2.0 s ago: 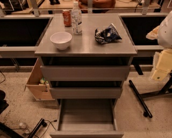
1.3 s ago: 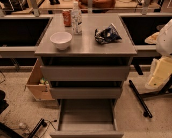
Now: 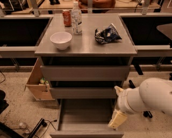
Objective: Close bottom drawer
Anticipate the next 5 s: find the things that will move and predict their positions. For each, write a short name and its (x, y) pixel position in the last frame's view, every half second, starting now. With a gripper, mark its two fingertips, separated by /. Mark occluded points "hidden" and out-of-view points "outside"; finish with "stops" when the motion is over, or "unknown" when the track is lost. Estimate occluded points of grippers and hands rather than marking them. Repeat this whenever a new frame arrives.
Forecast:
white robot gripper with yellow fingers: (115, 87)/(110, 126) (113, 93)/(106, 128) (112, 95)/(105, 128) (114, 103)/(109, 134) (119, 109)/(113, 137) (123, 113)/(118, 136) (122, 119)/(120, 130) (121, 123)/(120, 128) (119, 129)/(119, 132) (117, 135)/(117, 136) (116, 137)/(116, 137)

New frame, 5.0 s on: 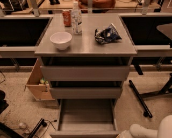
grey drawer: (87, 118) (87, 118) (87, 116) (87, 113) (87, 109) (87, 106) (87, 104) (87, 102) (87, 100) stops
white robot gripper with yellow fingers: (116, 137)/(116, 137) (113, 137)/(114, 137) (108, 135)/(108, 136) (104, 130)/(104, 132) (102, 126)/(103, 128) (101, 122)/(101, 124) (99, 121)/(99, 122) (98, 117)/(98, 118) (96, 113)/(96, 115) (97, 112)/(97, 114) (97, 112)/(97, 114)

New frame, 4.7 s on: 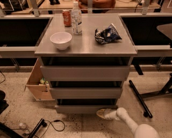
white robot gripper with yellow fingers: (97, 112)/(97, 114) (97, 112)/(97, 114) (97, 111)/(96, 118) (98, 109)/(96, 122) (99, 108)/(96, 122) (103, 110)/(102, 117) (113, 108)/(112, 113) (121, 103)/(120, 108) (122, 98)/(121, 103) (124, 99)/(123, 104) (130, 101)/(129, 106)

